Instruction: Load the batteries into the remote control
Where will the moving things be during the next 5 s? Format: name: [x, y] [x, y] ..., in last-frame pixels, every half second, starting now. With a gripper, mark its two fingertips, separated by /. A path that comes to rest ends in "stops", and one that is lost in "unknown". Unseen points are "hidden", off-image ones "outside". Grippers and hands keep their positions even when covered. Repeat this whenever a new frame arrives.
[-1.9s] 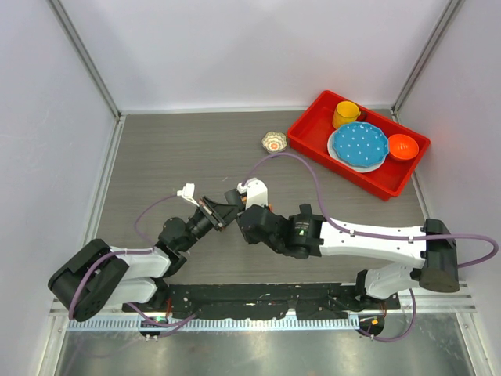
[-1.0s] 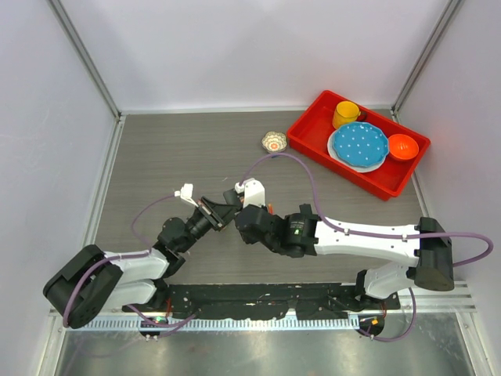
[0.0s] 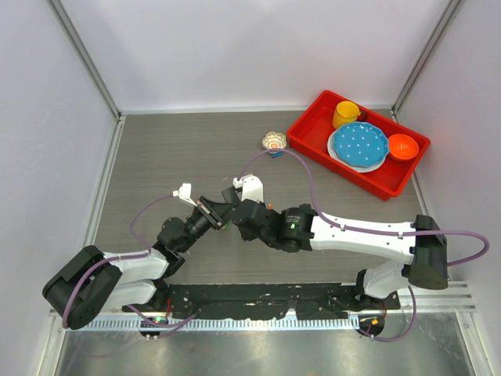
robot's right gripper: [240, 224]/[244, 222] [238, 224]/[245, 221] [238, 224]/[247, 221] [238, 222]/[249, 218] [236, 222]/[250, 217] [238, 218]/[252, 213] [257, 201]/[275, 202] [249, 209]/[263, 214] [245, 212]/[260, 217] stops

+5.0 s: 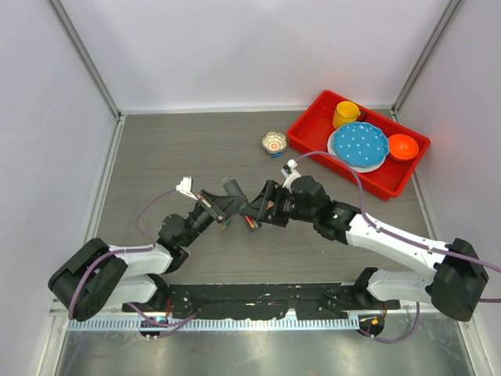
robot's right gripper: [243, 212]/[257, 217] [242, 211]/[256, 217] [241, 211]/[255, 217] [242, 211]/[256, 217] [241, 208]/[256, 214] [253, 207]/[269, 211] [255, 209]/[272, 212] [254, 212]/[271, 215] [253, 214]/[270, 217] [254, 213]/[272, 217] [251, 207]/[267, 211]

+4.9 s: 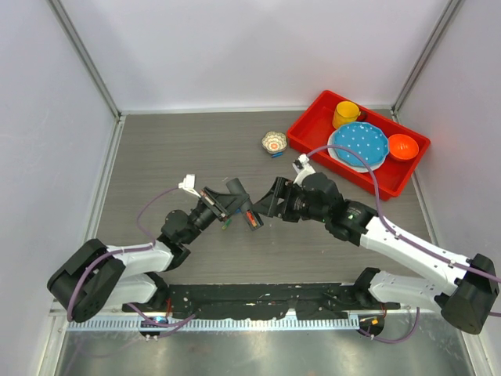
robot's right gripper: [253, 208]/[269, 211] [248, 208]/[263, 214] [248, 209]/[262, 215] [248, 211]/[262, 217] [248, 210]/[261, 217] [248, 210]/[260, 217] [248, 211]/[260, 217] [248, 211]/[259, 217] [249, 210]/[257, 215] [249, 210]/[254, 213] [249, 210]/[253, 213]

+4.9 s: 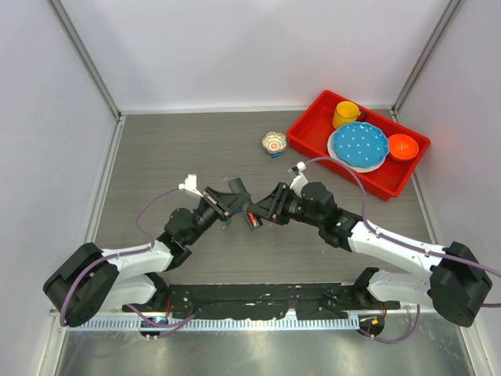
robot's left gripper: [247, 194]/[248, 193] [248, 195]/[249, 194] [249, 195]/[250, 194] [250, 197]/[251, 195] [252, 198]/[253, 197] [254, 195]/[255, 194] [255, 195]/[255, 194] [256, 196]/[257, 195] stops
robot's right gripper: [249, 210]/[253, 213] [249, 211]/[253, 213] [249, 211]/[254, 212] [248, 212]/[254, 214] [246, 216]/[256, 218] [248, 218]/[261, 222] [255, 211]/[269, 215] [262, 211]/[272, 215] [260, 212]/[267, 216] stops

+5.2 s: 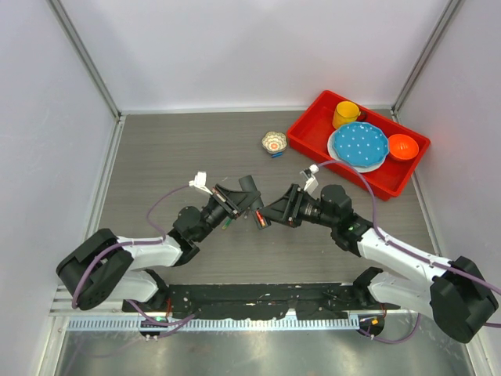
black remote control: [254, 202] [254, 202] [254, 202] [253, 201] [252, 199] [252, 201] [235, 211] [229, 215] stops
robot's left gripper: [258, 193]/[259, 192] [258, 192]/[259, 191] [258, 194]/[259, 192] [256, 193]/[257, 192] [254, 189]/[255, 188] [254, 191]/[255, 190] [236, 201]/[237, 199] [212, 209]/[212, 208] [228, 209]/[229, 208] stops
robot's right gripper: [260, 212]/[265, 216] [261, 215]/[267, 219] [262, 217]/[266, 220] [260, 216]/[264, 219] [263, 208]/[274, 213] [260, 204]/[276, 200] [272, 204]/[291, 201] [264, 212]/[280, 209] [266, 209]/[279, 207] [269, 209]/[279, 207] [270, 208]/[277, 207]

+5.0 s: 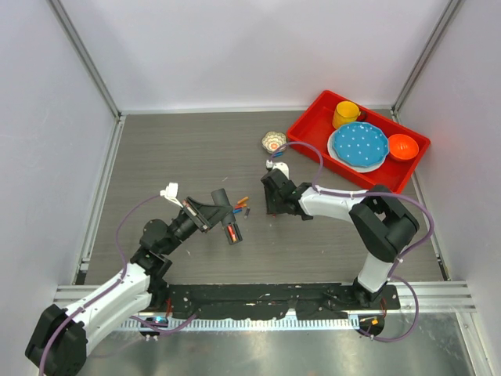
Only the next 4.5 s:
red-orange battery: [272, 212] [275, 212] [279, 223] [272, 221] [272, 223] hidden hidden [284, 211] stops
robot's right gripper: [269, 208]/[277, 207] [275, 208]/[277, 207] [276, 217]/[278, 217] [267, 216]/[269, 215] [270, 216]/[272, 215] [267, 226]/[268, 224] [267, 219]/[268, 218] [276, 204]/[278, 203] [279, 209]/[283, 207] [278, 211]/[285, 209]

